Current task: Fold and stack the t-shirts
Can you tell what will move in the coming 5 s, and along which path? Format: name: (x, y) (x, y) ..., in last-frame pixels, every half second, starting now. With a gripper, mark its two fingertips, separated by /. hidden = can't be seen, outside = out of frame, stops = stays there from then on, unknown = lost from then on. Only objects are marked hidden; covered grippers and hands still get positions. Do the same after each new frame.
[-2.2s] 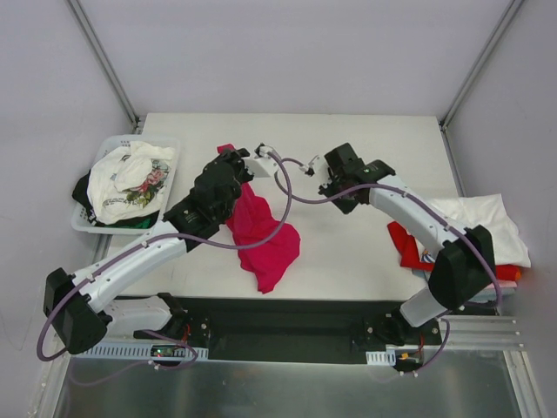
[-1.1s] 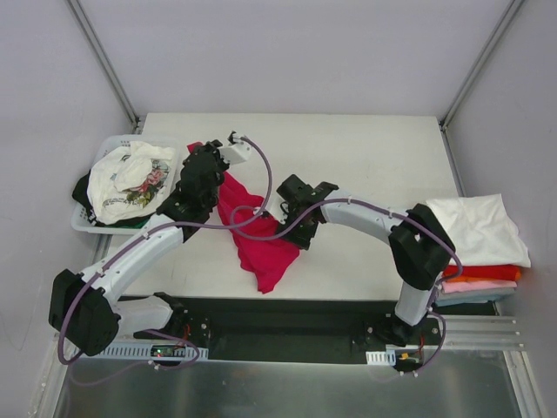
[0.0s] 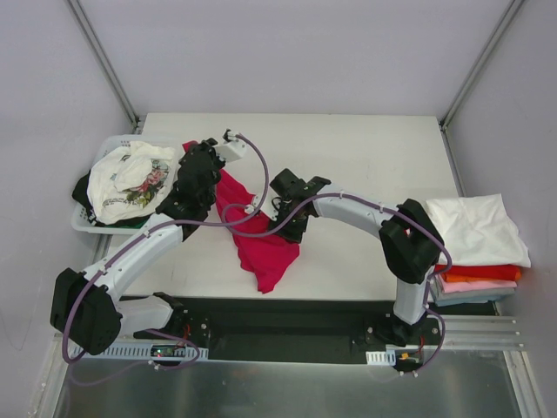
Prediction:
magenta t-shirt: (249, 221) (249, 223) (257, 216) (273, 183) (291, 145) (298, 119) (302, 112) (307, 109) (313, 118) (307, 144) (302, 170)
robot's left gripper: (191, 143)/(192, 143) (192, 146)/(192, 147) (184, 140)/(184, 140) (185, 122)/(185, 122) (181, 59)/(182, 59) (172, 28)/(173, 28) outside (166, 23)/(167, 24) (146, 24)/(147, 24) (140, 44)/(142, 44) (134, 93)/(135, 93)
robot's right gripper: (289, 242)/(292, 229) (292, 236)/(292, 236) (311, 218)/(311, 218) (368, 157)/(368, 157) (399, 111)/(399, 111) (435, 58)/(435, 58) (447, 40)/(447, 40) (474, 48)/(474, 48) (493, 63)/(493, 63) (483, 90)/(483, 90) (466, 130)/(466, 130)

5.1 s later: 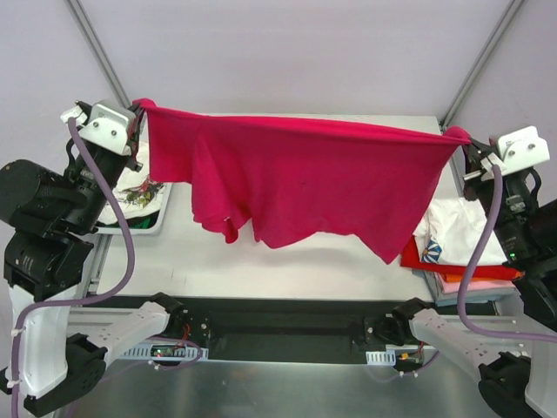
magenta t-shirt: (300, 176) (297, 204) (284, 223) (292, 229) (294, 230) (295, 225) (286, 206) (285, 202) (296, 201) (302, 210) (299, 213)
robot's left gripper: (137, 101)/(139, 102) (129, 129)/(130, 129) (121, 161)/(122, 162) (88, 184)/(89, 185) (103, 193)/(104, 193) (149, 145)/(150, 146) (171, 138)/(172, 139) (183, 140)/(184, 141) (181, 136)/(182, 137) (180, 136)/(180, 136) (196, 141)/(197, 142)
robot's right gripper: (465, 137)/(465, 137) (466, 154)/(466, 154) (463, 166)/(463, 166) (470, 173)/(470, 173) (465, 179)/(465, 179) (440, 159)/(440, 159) (420, 155)/(420, 155) (415, 157)/(415, 157) (433, 160)/(433, 160) (433, 171)/(433, 171) (394, 161)/(394, 161)

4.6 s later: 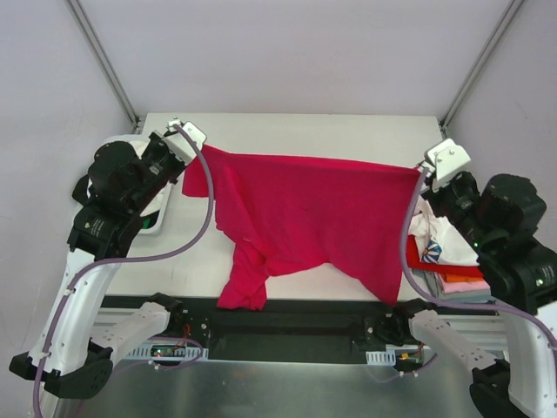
magenta t-shirt: (303, 213) (298, 213) (296, 209) (296, 201) (292, 200) stops
robot's left gripper: (183, 137)/(183, 138) (200, 141)/(201, 141) (209, 127)/(210, 127) (217, 123)/(217, 123) (214, 101)/(225, 111) (205, 105)/(227, 123) (223, 141)/(245, 164) (227, 161)/(244, 185) (223, 159)/(239, 181) (222, 167)/(237, 189) (220, 166)/(235, 189)
robot's right gripper: (424, 171)/(424, 171) (386, 158)/(386, 158) (376, 153)/(376, 153) (379, 133)/(379, 133) (373, 138)/(383, 129) (369, 143)/(384, 132) (355, 177)/(374, 161) (349, 194)/(369, 176) (344, 190)/(363, 173) (341, 196)/(359, 178) (339, 203)/(356, 185)

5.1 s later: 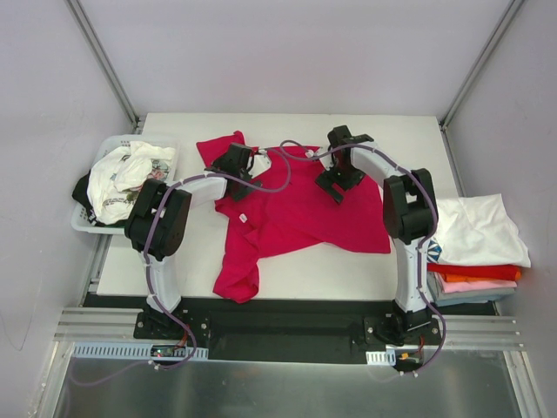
robot's left gripper: (220, 166)/(234, 189) (219, 166)/(234, 189) (219, 166)/(234, 189) (219, 166)/(234, 189) (218, 167)/(233, 190) (217, 167)/(233, 190) (206, 164)/(222, 186) (201, 156)/(217, 178) (214, 181)/(223, 193) (223, 193)/(223, 193) (216, 179)/(216, 180)

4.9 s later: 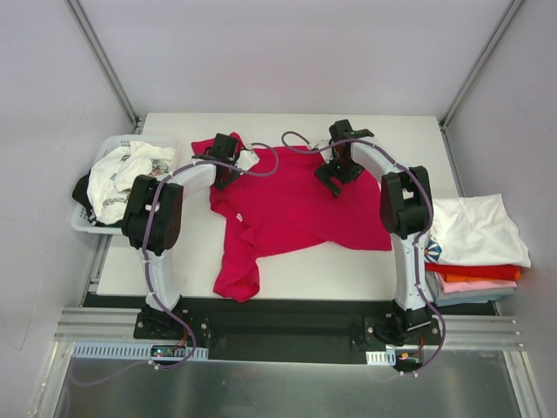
magenta t-shirt: (288, 201) (287, 199) (286, 196) (284, 190) stops
robot's left gripper: (218, 182)/(219, 183) (208, 171)/(209, 172) (205, 159)/(205, 159) (206, 144)/(206, 144) (200, 130)/(213, 148) (193, 128)/(212, 149) (207, 177)/(222, 201) (209, 197)/(226, 222) (213, 225)/(227, 249) (219, 242)/(226, 254) (223, 251)/(224, 254)
robot's right gripper: (336, 196)/(354, 180) (338, 196)/(356, 179) (342, 193)/(361, 176) (342, 189)/(361, 172) (342, 187)/(361, 171) (349, 190)/(370, 171) (348, 222)/(365, 202) (352, 220)/(370, 201) stops

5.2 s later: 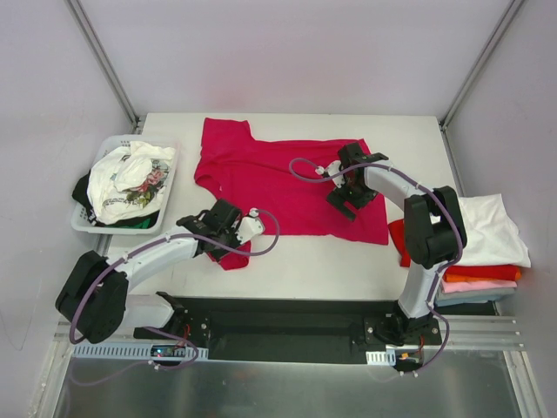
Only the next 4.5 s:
robot's left gripper: (223, 249)/(224, 251) (222, 245)/(223, 248) (221, 245)/(222, 248) (219, 245)/(220, 246) (214, 233)/(214, 233) (205, 228)/(206, 229) (196, 232)/(198, 236) (195, 229)/(200, 240) (204, 208)/(210, 219) (212, 209)/(218, 221)
robot's right gripper: (352, 220)/(370, 200) (345, 223)/(362, 205) (342, 228)/(358, 211) (342, 228)/(359, 211) (343, 228)/(360, 210) (345, 227)/(362, 210) stops

